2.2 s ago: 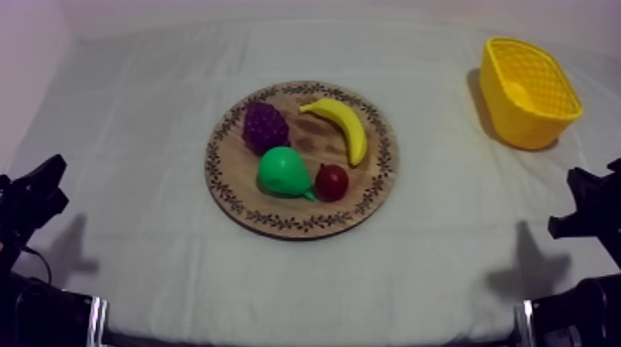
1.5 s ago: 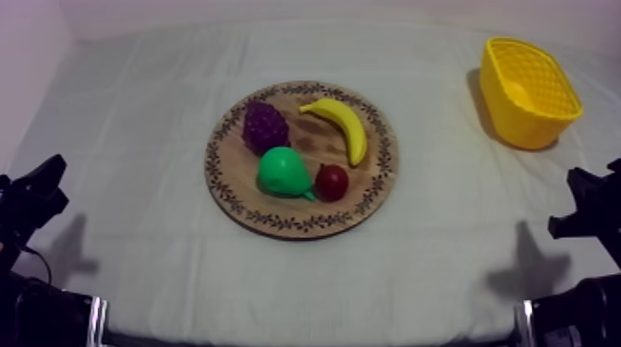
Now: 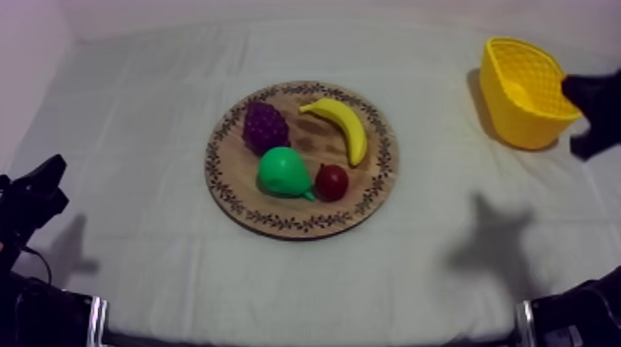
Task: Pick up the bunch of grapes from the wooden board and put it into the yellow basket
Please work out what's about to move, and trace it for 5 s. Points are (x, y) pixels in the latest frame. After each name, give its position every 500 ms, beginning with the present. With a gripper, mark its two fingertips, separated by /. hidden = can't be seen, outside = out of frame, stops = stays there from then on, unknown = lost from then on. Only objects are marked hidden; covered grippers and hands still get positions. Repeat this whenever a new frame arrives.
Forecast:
purple bunch of grapes: (266, 129) (266, 129) (266, 129) (266, 129) (266, 129) (266, 129) (266, 129) (266, 129) (267, 129) (275, 123) (297, 89)
right gripper: (565, 81)/(572, 144) outside outside outside (278, 57)/(258, 60) (291, 75)/(242, 81) (302, 75)/(228, 81) (301, 101)/(236, 112) (296, 121)/(242, 129) (294, 121)/(253, 129) (317, 89)/(276, 93)

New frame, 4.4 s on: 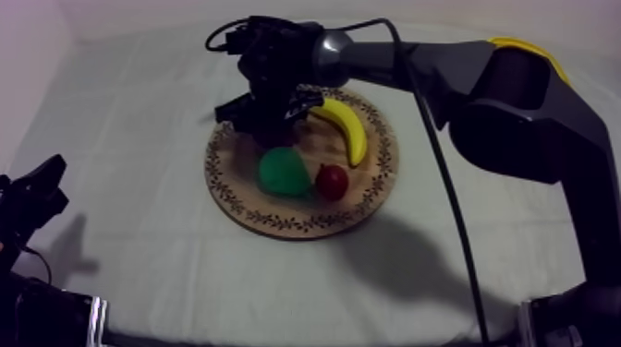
purple bunch of grapes: (272, 128) (288, 101) (356, 39) (461, 1) (535, 13) (546, 48) (533, 82) (523, 95) stops
right gripper: (291, 126)/(249, 135) (308, 101)/(267, 107) (335, 65)/(293, 67) outside outside (564, 52)/(532, 40) (568, 58)/(533, 43) (584, 34)/(559, 15) (586, 26)/(581, 41) (578, 65)/(575, 113) (571, 127)/(557, 190)

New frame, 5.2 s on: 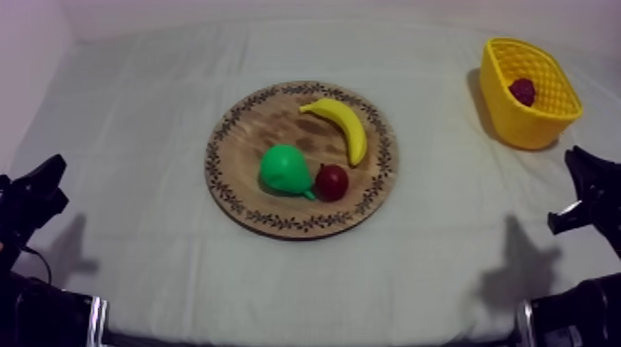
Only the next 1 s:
right gripper: (569, 151)/(550, 221) (568, 161)/(549, 225) (567, 170)/(548, 228)

